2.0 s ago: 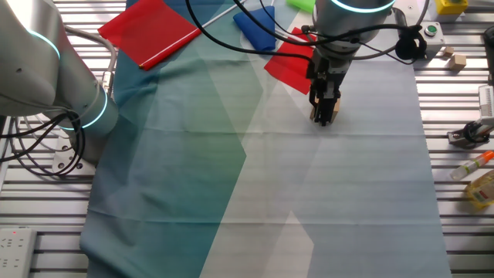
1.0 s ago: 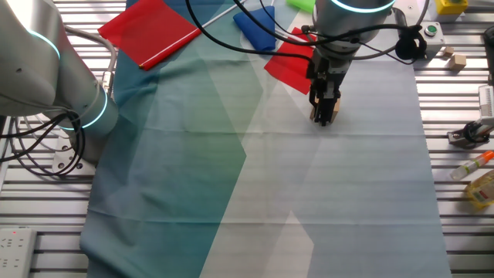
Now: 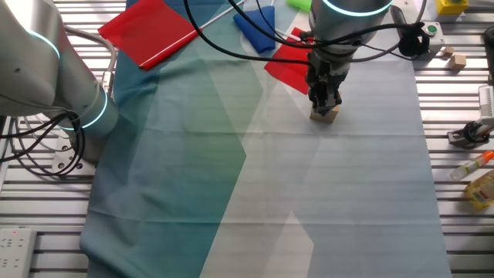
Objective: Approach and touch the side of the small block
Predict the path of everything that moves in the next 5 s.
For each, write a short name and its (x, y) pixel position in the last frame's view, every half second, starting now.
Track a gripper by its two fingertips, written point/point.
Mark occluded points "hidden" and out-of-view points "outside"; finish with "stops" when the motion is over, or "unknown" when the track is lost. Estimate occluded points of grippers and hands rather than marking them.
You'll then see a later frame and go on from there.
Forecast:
gripper: (312, 92)/(317, 112) (315, 103)/(315, 103) (315, 103)/(315, 103) (317, 103)/(317, 103) (334, 101)/(334, 101) (350, 98)/(350, 98) (360, 91)/(360, 91) (359, 91)/(359, 91) (364, 88)/(364, 88) stops

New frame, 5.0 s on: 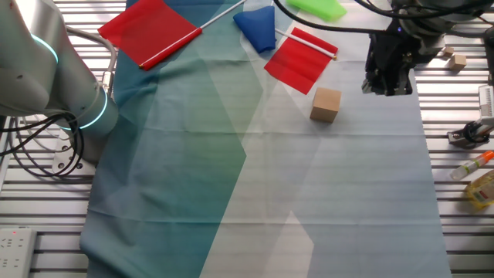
gripper: (366, 89)/(366, 89) (364, 89)/(364, 89) (364, 92)/(364, 92) (360, 100)/(360, 100) (349, 109)/(349, 109) (342, 108)/(342, 108) stops

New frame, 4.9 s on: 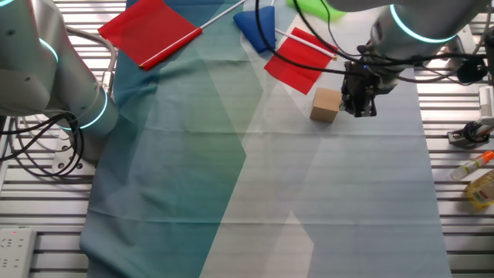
gripper: (343, 109)/(343, 109) (343, 109)/(343, 109) (342, 118)/(342, 118) (337, 123)/(337, 123) (332, 124)/(332, 124) (332, 121)/(332, 121) (332, 117)/(332, 117) (332, 116)/(332, 116) (329, 119)/(329, 119) (333, 120)/(333, 120) (351, 116)/(351, 116)

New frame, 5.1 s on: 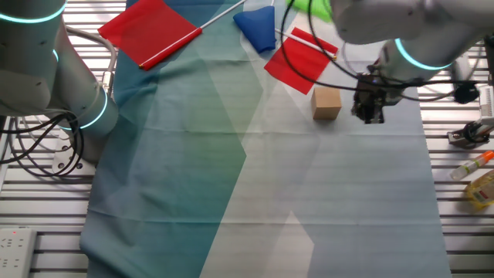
gripper: (354, 115)/(354, 115) (363, 109)/(363, 109) (357, 109)/(357, 109) (346, 108)/(346, 108) (343, 107)/(343, 107) (342, 107)/(342, 107) (340, 107)/(340, 107) (342, 108)/(342, 108) (350, 106)/(350, 106) (354, 109)/(354, 109) (356, 102)/(356, 102)

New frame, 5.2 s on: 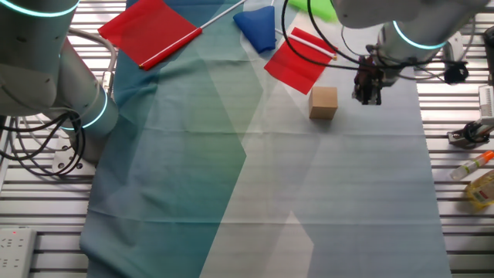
gripper: (356, 98)/(356, 98) (352, 88)/(352, 88) (346, 83)/(346, 83) (337, 82)/(337, 82) (327, 84)/(327, 84) stops

